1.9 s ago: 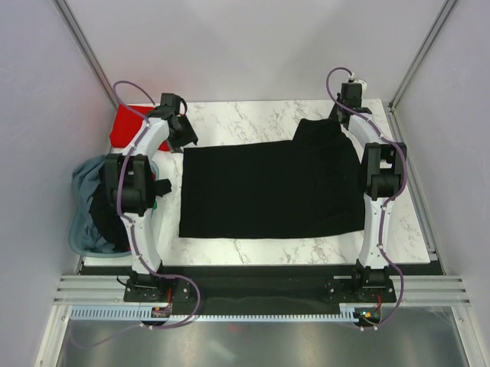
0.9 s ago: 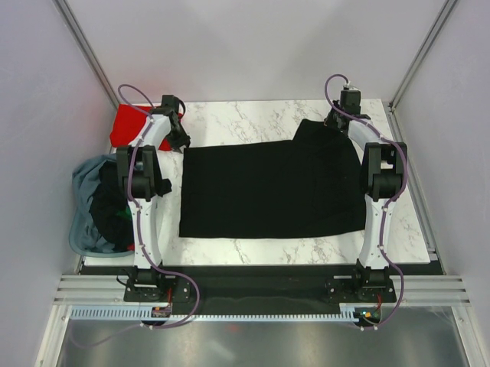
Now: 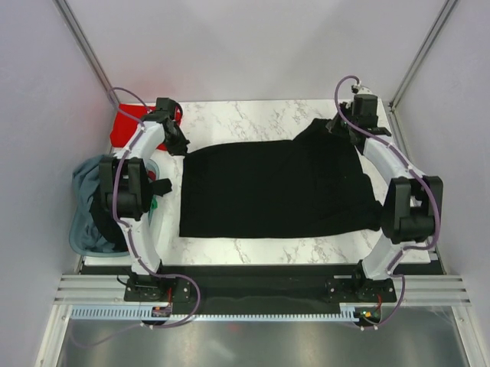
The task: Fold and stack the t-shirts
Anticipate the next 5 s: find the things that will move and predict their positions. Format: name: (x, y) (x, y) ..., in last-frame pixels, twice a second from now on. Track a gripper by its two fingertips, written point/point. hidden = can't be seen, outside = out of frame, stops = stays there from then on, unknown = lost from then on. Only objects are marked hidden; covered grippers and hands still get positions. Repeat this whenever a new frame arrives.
black t-shirt: (279, 186) (282, 196) (281, 200) (280, 202) (280, 203) (280, 203) (278, 202) (263, 193) stops
robot's left gripper: (186, 155)/(186, 155) (183, 170)/(183, 170) (180, 176)/(180, 176) (178, 179)/(178, 179) (174, 196)/(178, 193) (167, 191)/(181, 182) (214, 189)/(227, 186) (223, 215)/(236, 212) (251, 232)/(265, 229) (245, 210)/(260, 207) (213, 236)/(228, 233)
robot's right gripper: (329, 125)/(329, 125) (343, 154)/(343, 154) (358, 175)/(358, 175) (372, 192)/(372, 192) (371, 200)/(381, 211) (356, 192)/(371, 210) (316, 202)/(330, 219) (302, 154)/(315, 168) (271, 132)/(286, 141) (270, 129)/(288, 135) (284, 218)/(306, 219)

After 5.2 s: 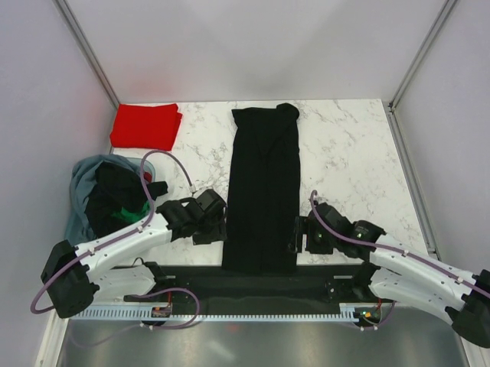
black t-shirt: (263, 190) (263, 190) (263, 190) (264, 190) (264, 177) (265, 159) stops
robot's left gripper: (211, 241)/(227, 238) (213, 253)/(227, 250) (216, 261)/(228, 258) (226, 259)/(226, 259) (237, 222)/(237, 222) (233, 176)/(233, 176) (234, 162)/(234, 162) (232, 152)/(241, 148) (218, 184)/(229, 179) (218, 202)/(229, 197) (225, 202)/(235, 198)
robot's right gripper: (289, 248)/(308, 249) (287, 266)/(300, 267) (293, 266)/(294, 267) (294, 266)/(294, 266) (290, 227)/(290, 227) (300, 185)/(300, 185) (299, 171)/(299, 171) (290, 153)/(305, 156) (290, 189)/(308, 192) (290, 208)/(303, 212) (294, 208)/(299, 209)

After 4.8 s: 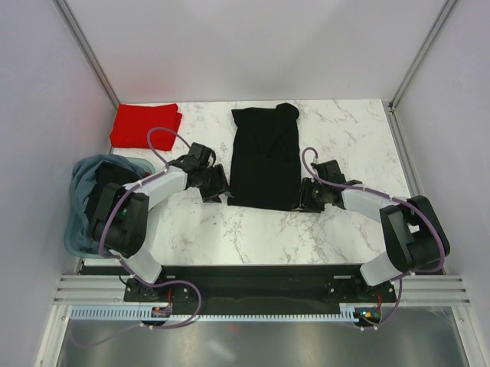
black t-shirt: (265, 158) (265, 158) (265, 158) (262, 169) (261, 191) (262, 195) (260, 193) (258, 187) (257, 185) (257, 185) (258, 189)
robot's left gripper: (222, 200)/(233, 196) (229, 206)/(236, 203) (233, 205)/(233, 205) (231, 218)/(231, 218) (229, 233)/(229, 233) (226, 213)/(226, 213) (218, 186)/(218, 186) (221, 161)/(221, 161) (213, 154)/(224, 148) (232, 183)/(242, 179) (231, 215)/(238, 212)
robot's right gripper: (293, 208)/(300, 210) (295, 208)/(299, 209) (297, 209)/(297, 209) (302, 217)/(302, 217) (311, 229)/(311, 229) (315, 206)/(315, 206) (305, 179)/(305, 179) (297, 157)/(297, 157) (289, 141)/(307, 146) (277, 179)/(288, 184) (291, 206)/(302, 212)

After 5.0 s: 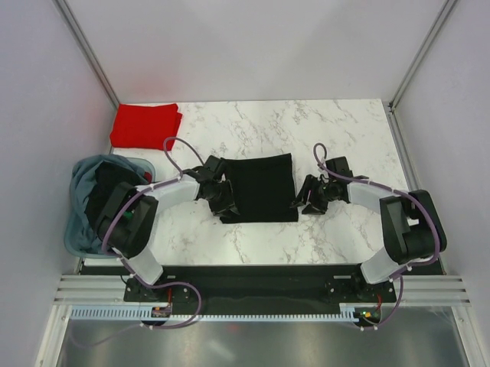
black t-shirt: (258, 190) (256, 193) (256, 193) (257, 192) (271, 198) (247, 182) (190, 147) (169, 131) (157, 120) (153, 113) (146, 121)
robot's left gripper: (230, 216)/(238, 213) (214, 185)/(234, 180) (211, 180)/(228, 173) (223, 176)/(235, 170) (247, 181)/(247, 181) (225, 155)/(225, 155) (179, 119)/(179, 119) (161, 106)/(161, 106) (147, 97)/(147, 97) (142, 87)/(142, 87) (111, 99)/(132, 90)
robot's right gripper: (292, 206)/(303, 212) (302, 184)/(320, 189) (304, 193)/(322, 196) (304, 198)/(322, 201) (303, 198)/(321, 201) (302, 198)/(319, 201) (301, 202)/(318, 205) (300, 203)/(316, 206) (298, 206)/(314, 208) (296, 209)/(312, 212) (293, 216)/(310, 220)

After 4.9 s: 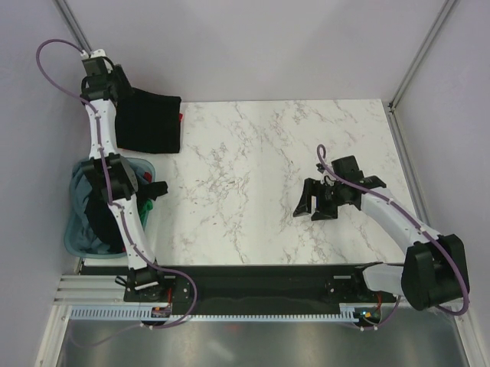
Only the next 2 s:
robot's left gripper: (116, 96)/(132, 90) (113, 102)/(135, 91) (140, 150)/(164, 139) (142, 195)/(165, 184) (139, 198)/(163, 186)
robot's right gripper: (294, 214)/(311, 218) (285, 221)/(302, 223) (288, 218)/(304, 220) (290, 220)/(308, 222) (294, 232)/(312, 235)

